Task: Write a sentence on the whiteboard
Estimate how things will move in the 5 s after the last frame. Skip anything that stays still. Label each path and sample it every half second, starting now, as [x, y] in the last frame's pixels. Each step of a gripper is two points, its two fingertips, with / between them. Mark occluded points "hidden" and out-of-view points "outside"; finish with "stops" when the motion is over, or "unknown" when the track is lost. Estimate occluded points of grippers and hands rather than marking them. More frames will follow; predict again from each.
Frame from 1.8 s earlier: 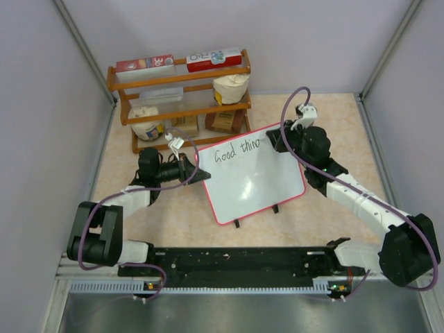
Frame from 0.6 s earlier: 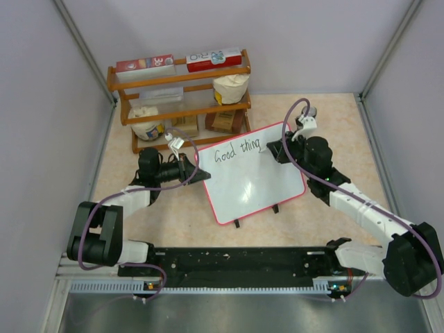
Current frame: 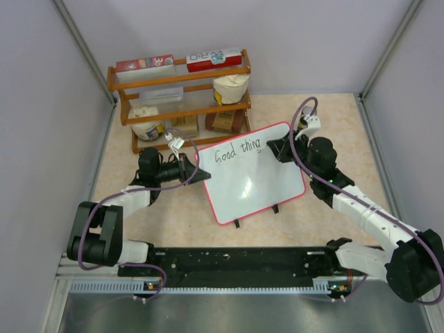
white marker pen: [270, 143] [275, 128] [274, 130] [272, 132] [272, 135] [273, 137] [274, 139] [276, 140] [278, 141] [280, 143] [275, 146]
robot's right gripper: [269, 141]/[270, 141] [274, 126]/[276, 125] [274, 128]/[275, 128] [272, 130]/[274, 130] [271, 134]/[272, 133] [272, 136]/[274, 136] [272, 139]/[274, 138] [273, 139]/[275, 139] [278, 138]/[280, 138] [278, 139]/[280, 139] [275, 143]/[276, 142]

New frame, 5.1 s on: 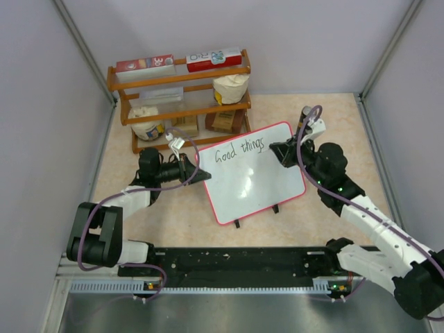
white marker pen: [273, 147] [250, 160] [233, 167] [231, 162] [231, 164] [231, 164] [233, 168] stops
robot's right gripper: [270, 145]/[272, 144] [248, 158]/[249, 157] [230, 166]/[232, 165] [229, 161]/[230, 160] [229, 162]/[231, 161] [229, 162]/[231, 161] [230, 167]/[231, 166] [233, 173]/[234, 172] [233, 171]/[234, 170] [232, 166]/[234, 165] [231, 168]/[233, 167]

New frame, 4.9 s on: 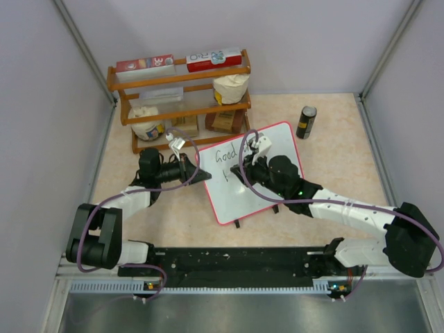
robot's right gripper: [231, 168]/[233, 167] [231, 169]/[232, 168] [231, 167]/[232, 166] [232, 165]/[233, 164] [234, 168]/[236, 167] [237, 170]/[239, 169] [240, 162]/[241, 161] [237, 165]/[239, 164] stops

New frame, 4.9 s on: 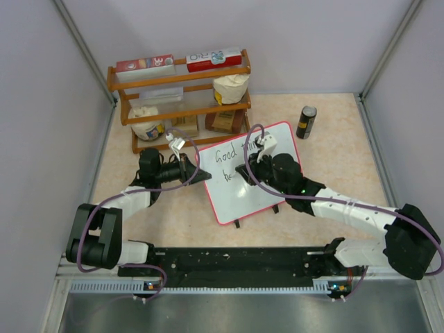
robot's right gripper: [237, 167]/[239, 166] [238, 163]/[240, 162] [238, 166]/[240, 165] [241, 168]/[243, 168] [241, 159]/[243, 158] [241, 161]/[243, 160] [241, 168]/[243, 167] [243, 173]/[245, 172] [244, 171]/[246, 170] [239, 160]/[241, 159] [240, 160]/[241, 159]

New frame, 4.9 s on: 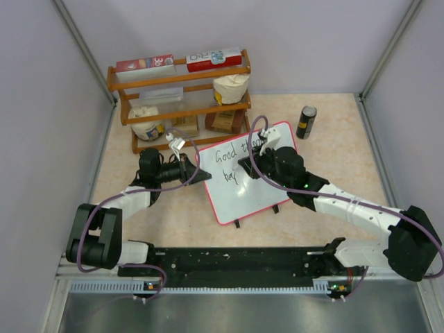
white marker pen: [241, 162] [241, 162] [242, 164] [244, 166] [244, 168] [246, 164] [248, 162] [247, 164] [249, 170] [251, 172] [248, 164]
robot's right gripper: [240, 160]/[241, 159] [240, 162]/[242, 161] [241, 161]/[243, 161] [245, 164]/[246, 164] [243, 167]/[245, 166] [243, 164]/[245, 163] [248, 159]/[249, 158] [246, 161]/[248, 161] [248, 168]/[250, 168] [251, 173]/[252, 173] [246, 158]/[248, 158]

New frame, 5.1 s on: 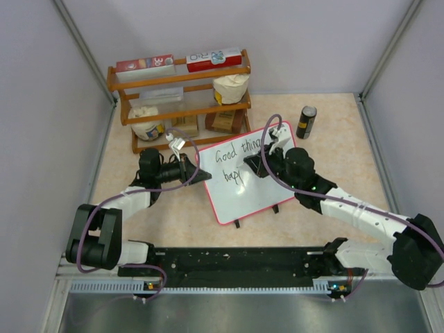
white marker pen: [246, 160] [247, 160] [246, 161] [247, 161] [250, 164] [249, 167] [250, 167] [255, 164] stops
robot's right gripper: [245, 158]/[247, 157] [246, 158]/[248, 158] [246, 159]/[247, 158] [246, 159]/[248, 158] [250, 161]/[252, 160] [249, 165]/[250, 165] [251, 162]/[252, 162] [256, 160]/[258, 160] [256, 161]/[257, 160] [254, 163]/[255, 163] [252, 161]/[253, 160]

